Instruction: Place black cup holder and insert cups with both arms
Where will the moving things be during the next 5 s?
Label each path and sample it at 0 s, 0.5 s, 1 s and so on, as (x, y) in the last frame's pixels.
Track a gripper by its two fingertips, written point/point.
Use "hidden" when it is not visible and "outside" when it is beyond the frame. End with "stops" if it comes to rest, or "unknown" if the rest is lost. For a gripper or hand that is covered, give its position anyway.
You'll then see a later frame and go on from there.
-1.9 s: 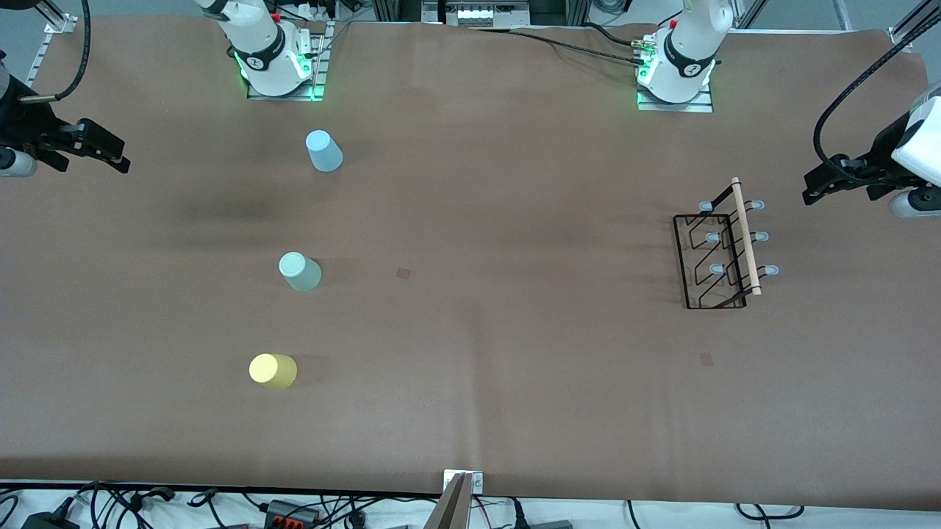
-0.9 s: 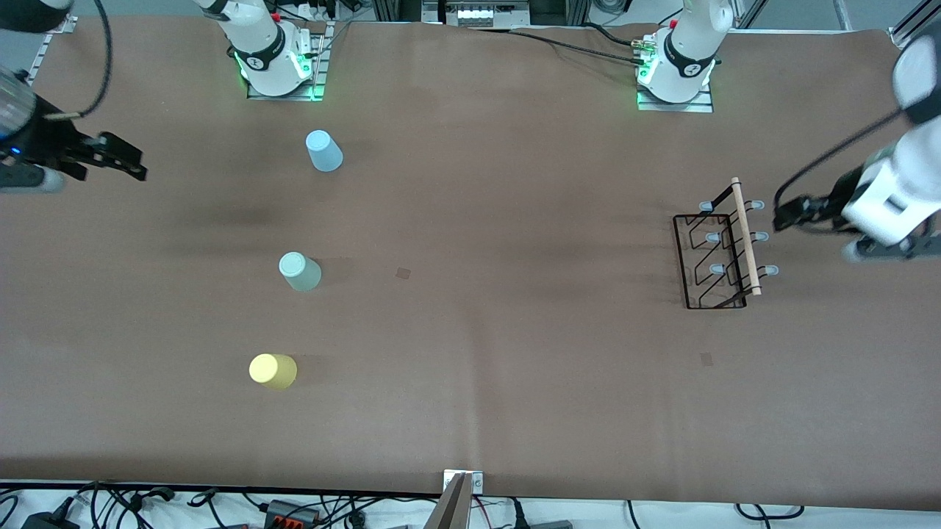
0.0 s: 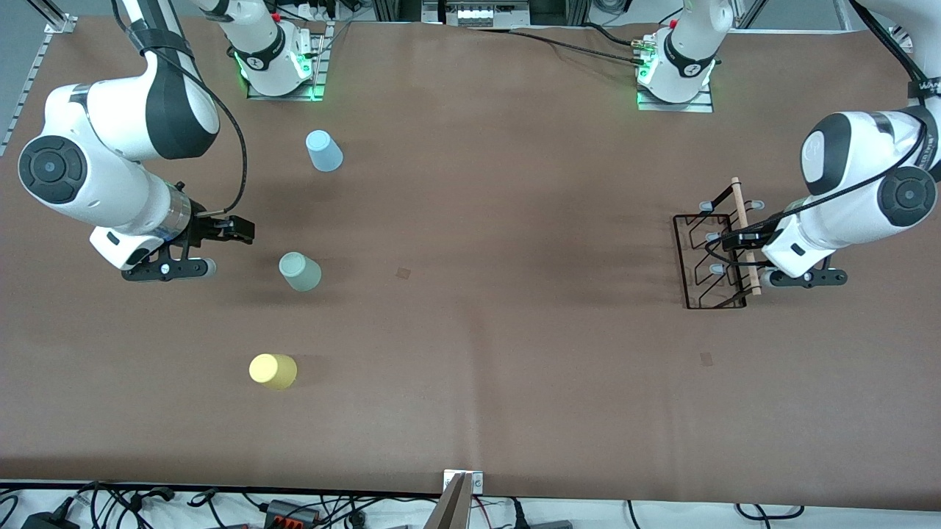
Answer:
black wire cup holder with wooden handle: (723, 251) (723, 251) (726, 250) (725, 252) (685, 249) (603, 234) (532, 228) (470, 235) (454, 247) (454, 248) (463, 253)
pale green cup: (300, 270) (300, 270) (300, 270) (300, 270) (300, 270) (300, 270) (290, 268) (268, 262) (260, 260) (260, 260) (268, 253)
robot's left gripper: (726, 246)/(764, 245) (733, 240)/(756, 239) (745, 237)/(754, 237) (740, 237)/(747, 237) (714, 236)/(721, 237) (615, 216)/(623, 217) (528, 206)/(536, 208) (464, 213)/(471, 215) (444, 231)/(450, 232) (442, 238)/(462, 241) (490, 251)/(534, 258)
robot's right gripper: (199, 243)/(247, 240) (217, 247)/(263, 245) (253, 258)/(294, 261) (265, 257)/(303, 262) (270, 259)/(307, 265) (274, 262)/(311, 269) (277, 265)/(303, 270) (242, 250)/(272, 255) (239, 252)/(268, 257) (239, 252)/(268, 256) (246, 247)/(276, 250)

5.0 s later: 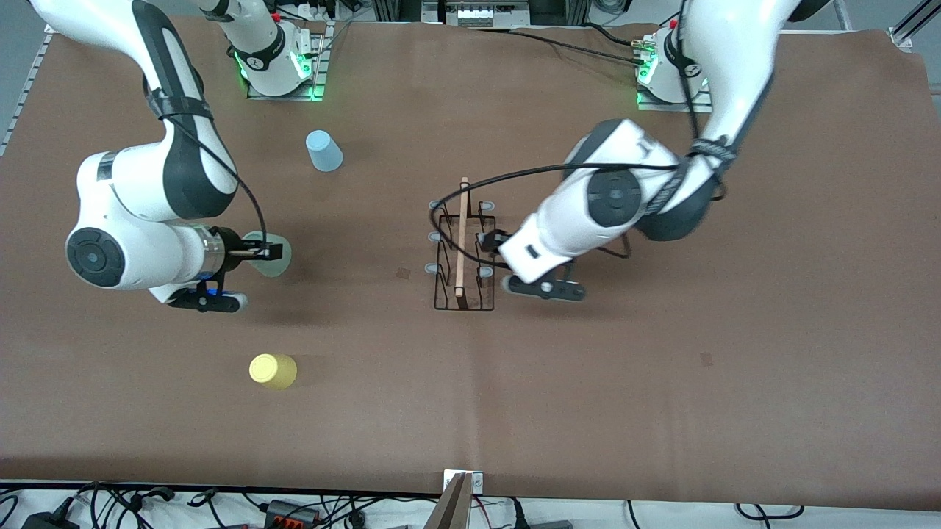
pale green cup: (268, 253) (341, 216) (410, 187) (429, 197) (436, 203) (441, 210) stops
robot's left gripper: (490, 251)/(534, 258) (593, 254)/(641, 260) (680, 246)/(732, 250) (759, 221)/(814, 216) (753, 202)/(808, 198) stops
robot's right gripper: (246, 247)/(276, 250) (317, 213)/(348, 209) (383, 177)/(414, 172) (404, 187)/(434, 183) (412, 196)/(442, 192) (416, 198)/(445, 195) (416, 206)/(455, 204) (326, 252)/(370, 263) (238, 321)/(279, 333) (230, 356)/(271, 360) (238, 364)/(279, 364)

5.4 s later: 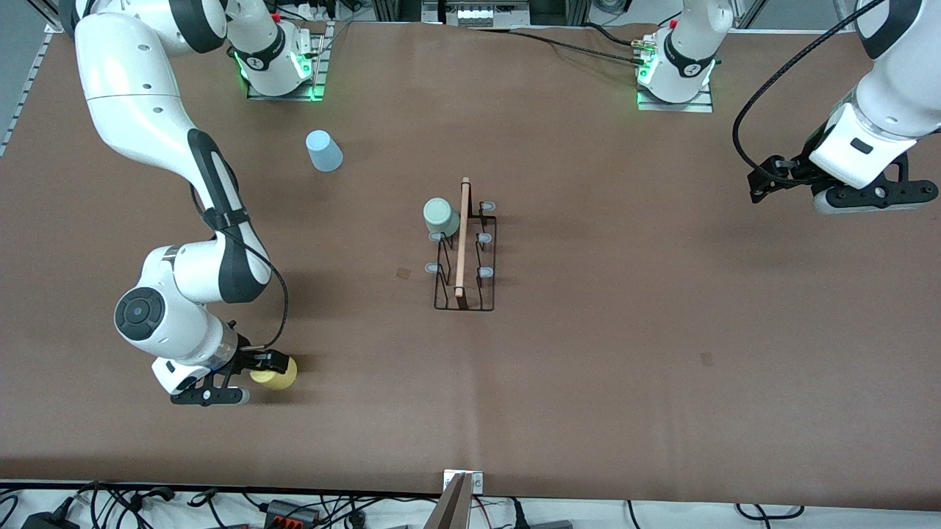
yellow cup: (272, 370) (272, 370) (283, 347) (341, 306) (420, 274) (432, 274) (433, 278) (441, 278) stops
robot's right gripper: (240, 370)/(281, 369) (249, 373)/(278, 372) (253, 352)/(282, 350) (322, 310)/(352, 305) (398, 272)/(429, 269) (407, 272)/(438, 268) (412, 280)/(442, 277) (420, 278)/(451, 274) (384, 282)/(430, 279) (266, 285)/(318, 287) (109, 274)/(167, 278)

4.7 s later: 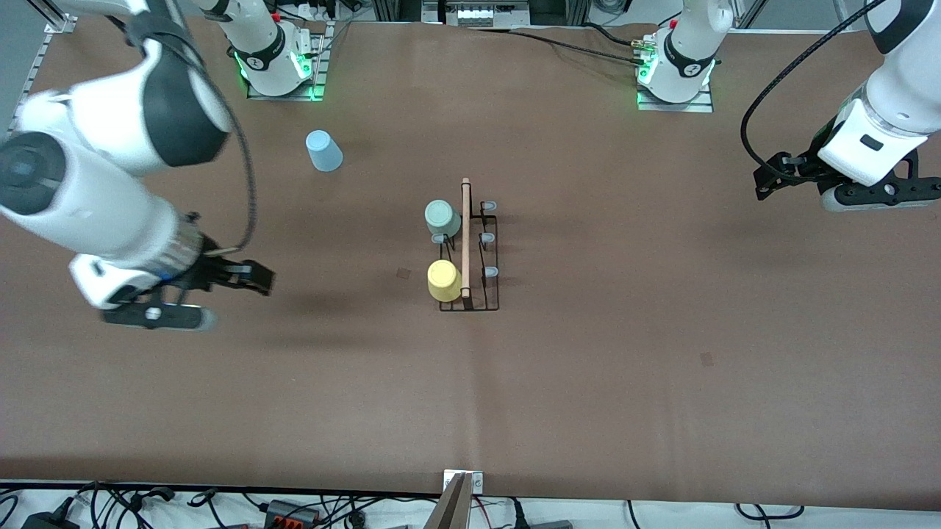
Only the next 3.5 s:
robot's right gripper: (209, 286)/(263, 290) (63, 255)/(124, 259) (59, 218)/(117, 222) (69, 191)/(127, 193) (68, 195)/(126, 195) (62, 194)/(121, 196) (66, 190)/(125, 191) (73, 185)/(130, 185)

